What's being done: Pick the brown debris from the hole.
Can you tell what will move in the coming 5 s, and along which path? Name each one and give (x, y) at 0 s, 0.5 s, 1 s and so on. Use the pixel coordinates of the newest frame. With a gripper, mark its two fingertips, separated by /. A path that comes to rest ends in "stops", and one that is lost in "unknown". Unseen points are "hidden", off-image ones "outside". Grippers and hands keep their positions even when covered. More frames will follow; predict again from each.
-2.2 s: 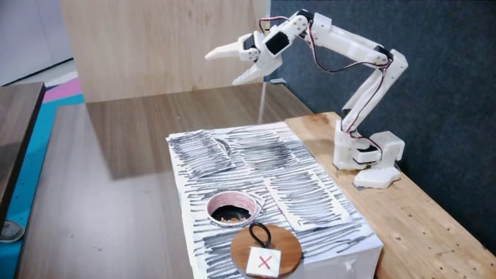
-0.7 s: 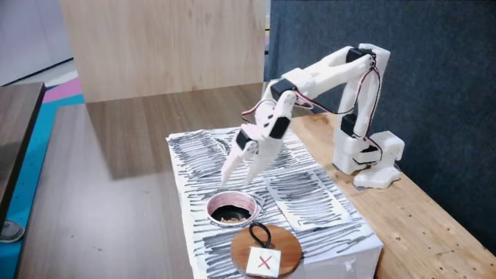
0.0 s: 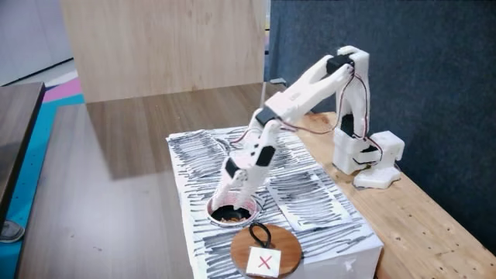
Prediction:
gripper: (230, 212)/(222, 203) (219, 225)/(212, 215) (229, 211)/(222, 202) (246, 227)/(236, 218) (251, 233)/(241, 225) (243, 226)/(234, 218) (236, 215)/(228, 206) (230, 204)/(222, 195) (235, 213)/(227, 204) (243, 223)/(235, 214) (230, 231)/(222, 222)

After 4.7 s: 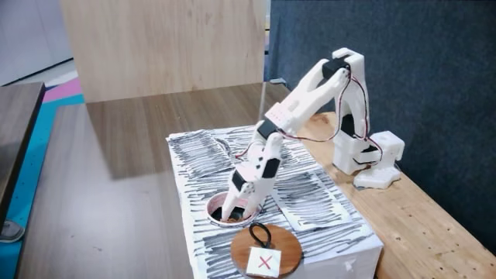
gripper: (240, 225)/(232, 216) (230, 233)/(222, 224) (230, 232)/(229, 231) (229, 231)/(228, 231) (214, 167)/(214, 167) (225, 143)/(225, 143) (224, 145)/(211, 131) (229, 161)/(215, 147) (234, 186)/(220, 172) (231, 185)/(220, 171) (234, 196)/(223, 183)

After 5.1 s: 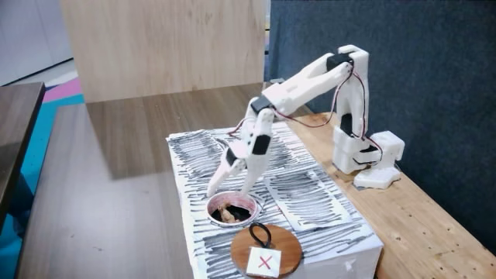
brown debris piece: (227, 215) (227, 215) (227, 215) (231, 214) (238, 213) (238, 203) (227, 155) (234, 93) (237, 94) (206, 155) (195, 158)
gripper: (234, 201)/(223, 187) (240, 214)/(229, 201) (240, 223)/(230, 210) (241, 224)/(234, 216) (241, 223)/(240, 222) (236, 217)/(235, 216) (217, 163)/(216, 161) (227, 92)/(227, 91) (235, 78)/(235, 77) (235, 83)/(229, 64) (235, 83)/(229, 64)

